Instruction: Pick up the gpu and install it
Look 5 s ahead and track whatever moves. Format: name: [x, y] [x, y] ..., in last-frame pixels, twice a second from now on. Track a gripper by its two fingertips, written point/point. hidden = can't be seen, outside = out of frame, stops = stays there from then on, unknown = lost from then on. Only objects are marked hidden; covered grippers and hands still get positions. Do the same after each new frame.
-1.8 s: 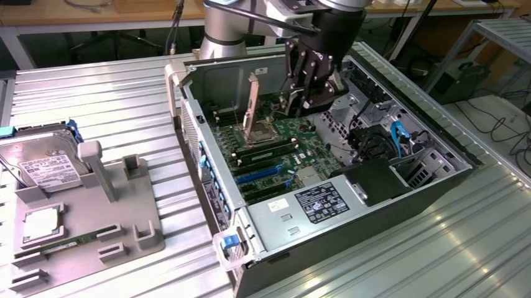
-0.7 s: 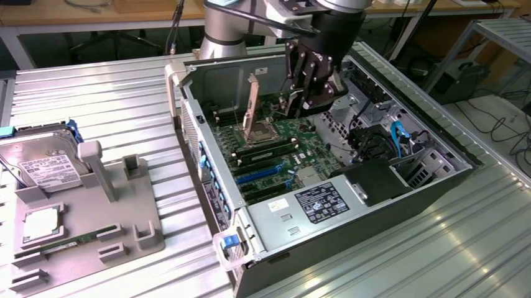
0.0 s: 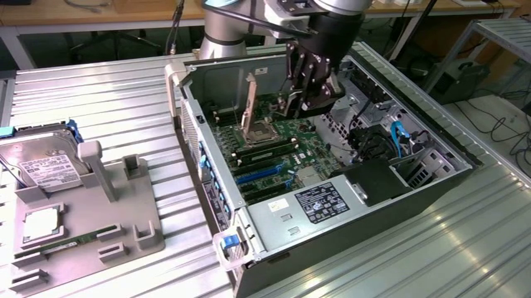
green graphics card with metal bracket: [265, 109] [262, 111] [259, 112] [258, 114] [257, 116] [257, 118] stops
gripper: [295, 109]/[300, 116] [292, 111]/[296, 118] [289, 113]/[294, 120] [288, 114]/[293, 122] [287, 116]/[292, 123] [286, 118]/[291, 125] stops

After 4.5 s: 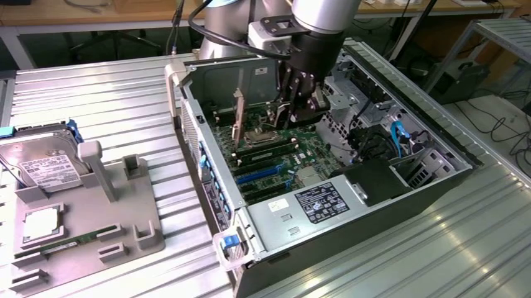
green graphics card with metal bracket: [256, 120] [255, 121] [254, 123] [253, 124] [253, 125] [252, 126] [251, 126] stops
gripper: [285, 120]/[290, 127] [284, 121]/[289, 129] [283, 123]/[288, 130] [282, 124]/[287, 132] [282, 125]/[286, 133] [281, 126]/[285, 134] [280, 128]/[285, 135] [280, 129]/[284, 136] stops

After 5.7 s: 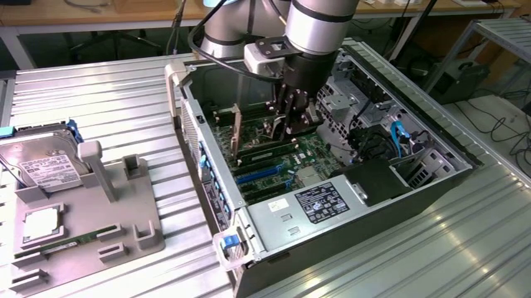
green graphics card with metal bracket: [253, 132] [254, 133] [254, 135] [255, 136] [255, 137] [255, 138] [255, 141] [254, 144] stops
gripper: [282, 130]/[286, 138] [282, 131]/[286, 138] [282, 133]/[287, 141] [283, 135]/[287, 142] [283, 135]/[287, 142] [282, 136]/[287, 144] [281, 139]/[285, 146] [280, 142]/[284, 149] stops

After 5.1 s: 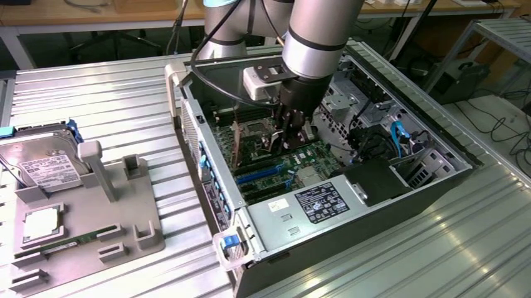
green graphics card with metal bracket: [253, 147] [251, 149] [250, 151] [249, 151] [249, 151] [249, 151] [249, 152] [248, 152] stops
gripper: [279, 144]/[284, 151] [278, 146]/[282, 153] [276, 148]/[280, 156] [275, 148]/[279, 156] [275, 148]/[279, 156] [275, 148]/[279, 156] [275, 149]/[279, 156] stops

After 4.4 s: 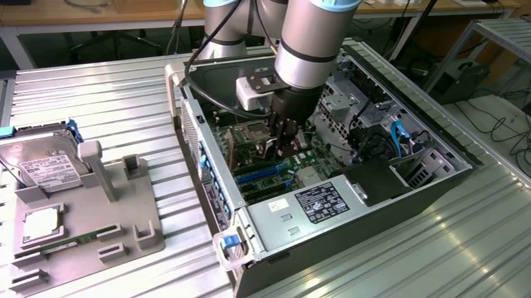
green graphics card with metal bracket: [247, 154] [247, 155] [246, 157] [246, 158] [245, 160] [245, 161] [244, 162] [242, 163] stops
gripper: [274, 151]/[278, 158] [273, 152]/[277, 159] [272, 153]/[276, 161] [271, 155]/[275, 163] [270, 157]/[274, 164] [270, 157]/[274, 165] [268, 158]/[272, 166] [267, 159]/[271, 167] stops

